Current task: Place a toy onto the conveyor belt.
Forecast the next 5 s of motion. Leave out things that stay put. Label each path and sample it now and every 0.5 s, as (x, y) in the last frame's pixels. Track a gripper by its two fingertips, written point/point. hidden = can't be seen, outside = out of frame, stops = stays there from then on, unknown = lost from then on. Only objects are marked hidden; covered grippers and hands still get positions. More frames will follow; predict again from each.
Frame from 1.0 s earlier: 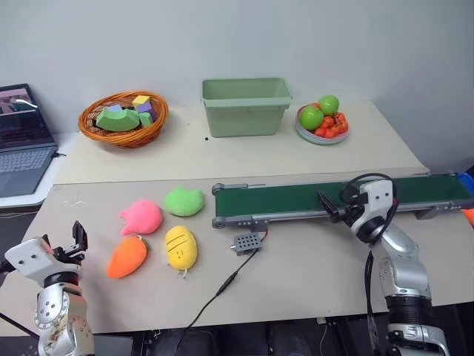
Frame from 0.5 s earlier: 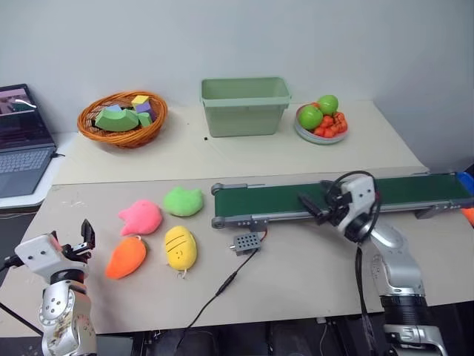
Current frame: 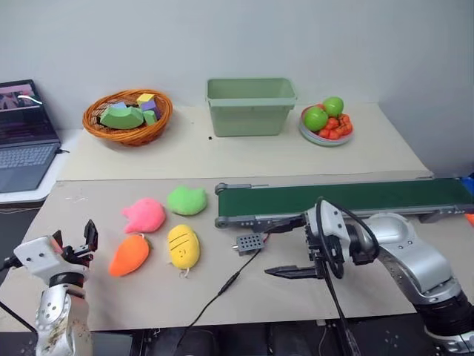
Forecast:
orange plush toy: (130, 255) (130, 255) (130, 255) (140, 254) (144, 257) (150, 211) (184, 183) (221, 181) (231, 185) (255, 194) (291, 193)
left gripper: (59, 231)/(90, 220) (90, 269)/(87, 277) (111, 257)/(106, 266) (147, 243)/(141, 259) (152, 248)/(147, 260) (160, 202)/(154, 217) (185, 171)/(194, 186) (228, 173)/(226, 189) (242, 174)/(241, 196) (245, 175)/(245, 198) (219, 160)/(229, 190)
right gripper: (264, 271)/(264, 231) (258, 269)/(258, 231) (258, 264)/(259, 228) (259, 262)/(263, 226) (258, 260)/(263, 225) (258, 256)/(264, 221) (263, 244)/(273, 213) (267, 240)/(280, 210) (268, 235)/(282, 206) stops

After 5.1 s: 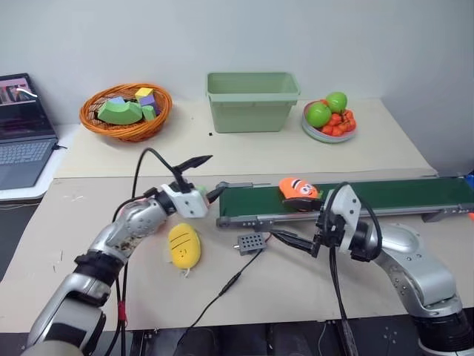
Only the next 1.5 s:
orange plush toy: (299, 192) (334, 188) (372, 187) (402, 185)
left gripper: (213, 156)/(225, 188) (208, 186)/(220, 217) (203, 193)/(215, 225) (204, 188)/(218, 219)

